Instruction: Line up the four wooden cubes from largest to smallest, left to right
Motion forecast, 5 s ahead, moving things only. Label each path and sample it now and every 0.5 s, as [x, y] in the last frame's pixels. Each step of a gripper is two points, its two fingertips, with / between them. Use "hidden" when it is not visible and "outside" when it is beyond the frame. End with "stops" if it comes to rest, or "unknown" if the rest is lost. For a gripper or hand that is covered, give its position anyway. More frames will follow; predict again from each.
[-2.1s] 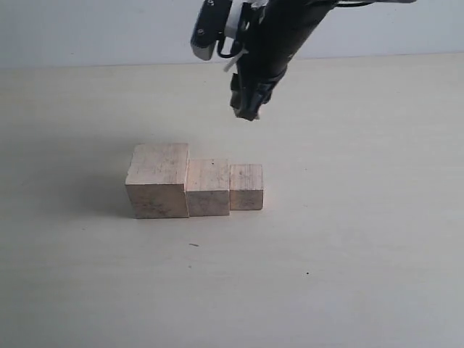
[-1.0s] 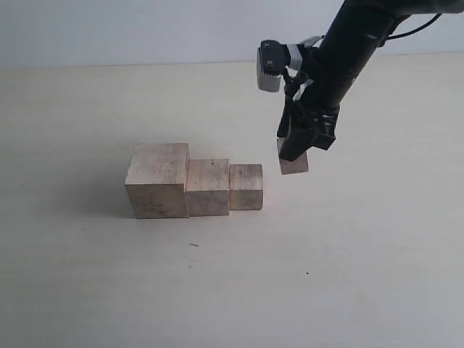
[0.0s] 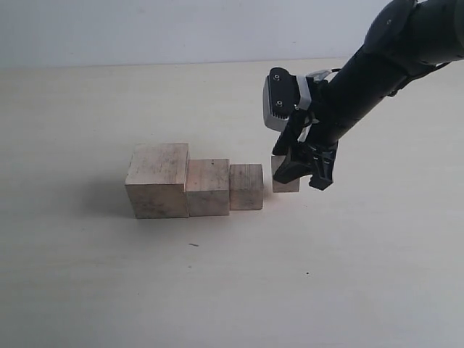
smallest wooden cube: [286, 175] [285, 178] [285, 177] [283, 183] [284, 185] [284, 186] [284, 186] [284, 186] [283, 186] [279, 187] [274, 187]
robot's right gripper: [278, 182]/[277, 157] [278, 184]/[277, 159] [277, 184]/[276, 159] [276, 190]/[275, 165] [272, 191]/[272, 161] [282, 147]/[292, 117] [316, 170]/[337, 160] [320, 173]/[321, 173] [311, 192]/[312, 192] [292, 190]/[293, 190] [291, 190]/[292, 190]

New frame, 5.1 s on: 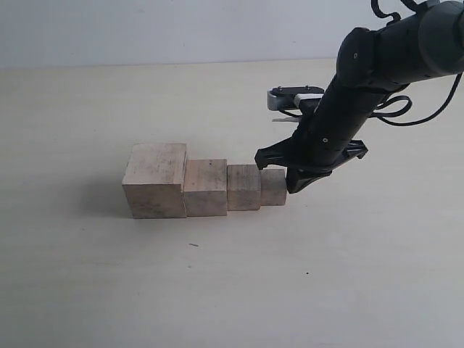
robot's right gripper: [290, 190]/[291, 190] [291, 190]/[292, 190] [310, 138]/[311, 138] [312, 61]/[312, 61] [330, 86]/[330, 86] [330, 82]/[330, 82] outside outside outside outside outside

